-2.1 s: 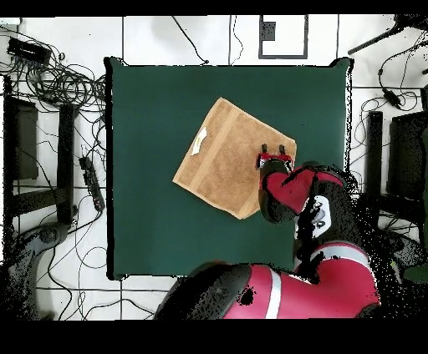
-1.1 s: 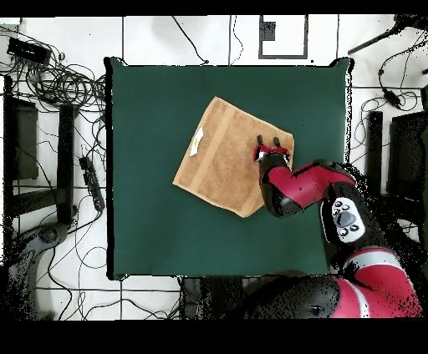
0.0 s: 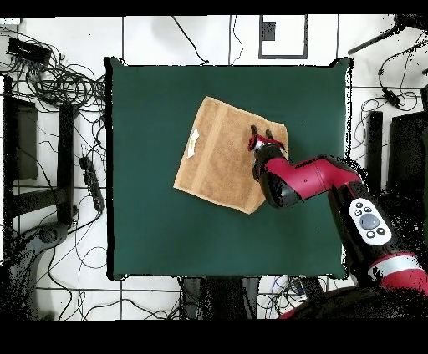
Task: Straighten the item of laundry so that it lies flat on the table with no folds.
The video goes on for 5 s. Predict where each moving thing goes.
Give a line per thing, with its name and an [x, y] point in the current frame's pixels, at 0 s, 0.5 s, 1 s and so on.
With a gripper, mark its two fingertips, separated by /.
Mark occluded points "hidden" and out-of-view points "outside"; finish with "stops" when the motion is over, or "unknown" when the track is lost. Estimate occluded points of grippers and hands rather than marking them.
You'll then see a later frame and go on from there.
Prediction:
tan towel with white label: [231, 155] [229, 154] [226, 152] [224, 152] [224, 152] [227, 151] [236, 149] [247, 148] [254, 149] stops
gripper: [256, 126]/[266, 130] [252, 120]/[261, 125] [238, 116]/[248, 121] [232, 115]/[241, 120] [228, 120]/[240, 122] [237, 123]/[249, 121] [253, 122]/[265, 118] [278, 127]/[290, 124] [306, 134]/[320, 134] [318, 133]/[333, 133] [316, 129]/[328, 135]

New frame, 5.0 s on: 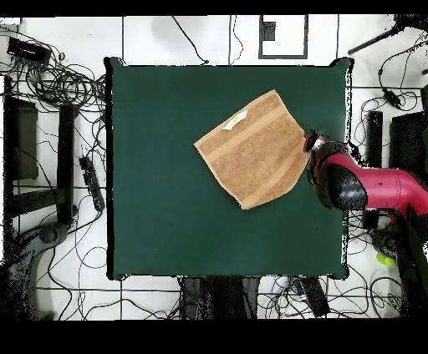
gripper: [316, 129]/[328, 135] [299, 125]/[310, 130] [277, 115]/[289, 120] [266, 115]/[277, 120] [246, 131]/[257, 134] [239, 137]/[249, 140] [242, 134]/[251, 137] [244, 134]/[251, 138] [233, 139]/[239, 142] [225, 142]/[235, 143] [223, 144]/[234, 143]

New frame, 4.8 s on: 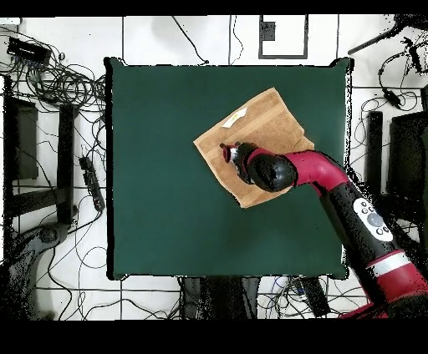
gripper: [223, 143]/[234, 143] [223, 143]/[234, 142] [224, 142]/[235, 142] [224, 141]/[235, 142] [224, 141]/[235, 142] [222, 142]/[234, 142] [220, 140]/[232, 141] [212, 129]/[223, 131] [193, 131]/[202, 134] [180, 135]/[189, 138] [201, 149]/[213, 150]

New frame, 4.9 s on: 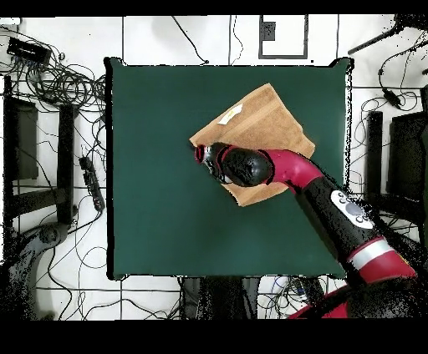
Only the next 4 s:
gripper: [198, 148]/[210, 149] [236, 152]/[249, 152] [269, 143]/[283, 144] [285, 149]/[298, 150] [283, 167]/[295, 170] [280, 178]/[292, 181] [264, 173]/[275, 179] [262, 177]/[273, 183] [273, 195]/[285, 199]

